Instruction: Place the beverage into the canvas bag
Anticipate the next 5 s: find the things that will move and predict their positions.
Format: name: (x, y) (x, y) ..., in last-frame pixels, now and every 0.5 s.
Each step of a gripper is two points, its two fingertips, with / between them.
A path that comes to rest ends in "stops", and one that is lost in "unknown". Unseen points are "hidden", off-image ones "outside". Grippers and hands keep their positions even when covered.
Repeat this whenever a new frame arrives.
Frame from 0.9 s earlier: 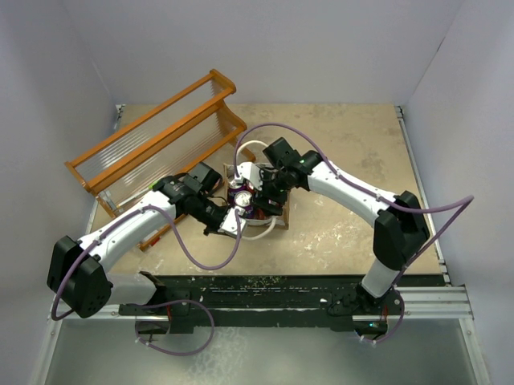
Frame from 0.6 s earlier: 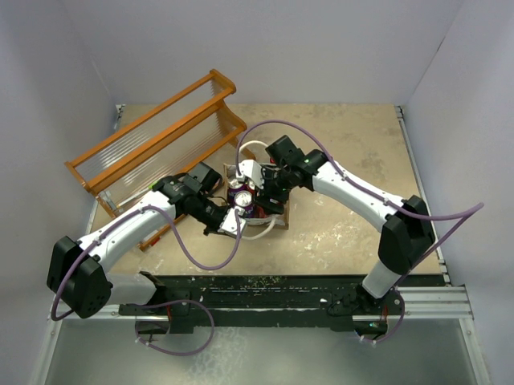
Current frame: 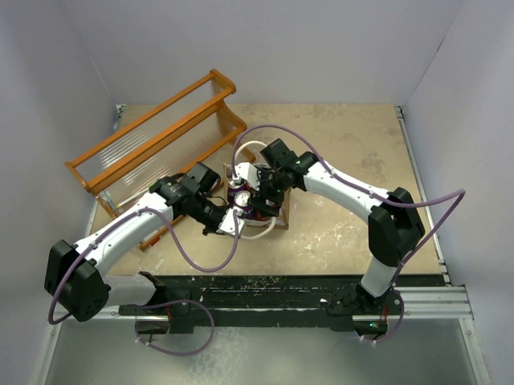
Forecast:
robot's left gripper: (239, 237)/(239, 237) (239, 237)/(239, 237) (239, 236)/(239, 237) (238, 230)/(237, 231) (236, 207)/(229, 234) (192, 148)/(211, 176) (132, 136)/(166, 147) (122, 150)/(157, 155) (125, 155)/(160, 161) (127, 156)/(161, 163) (121, 156)/(157, 163)
robot's right gripper: (261, 216)/(263, 194) (262, 214)/(264, 190) (264, 208)/(266, 185) (286, 180)/(295, 156) (323, 159)/(344, 139) (367, 146)/(399, 139) (381, 138)/(416, 138) (391, 141)/(427, 145) (404, 145)/(442, 149) stops

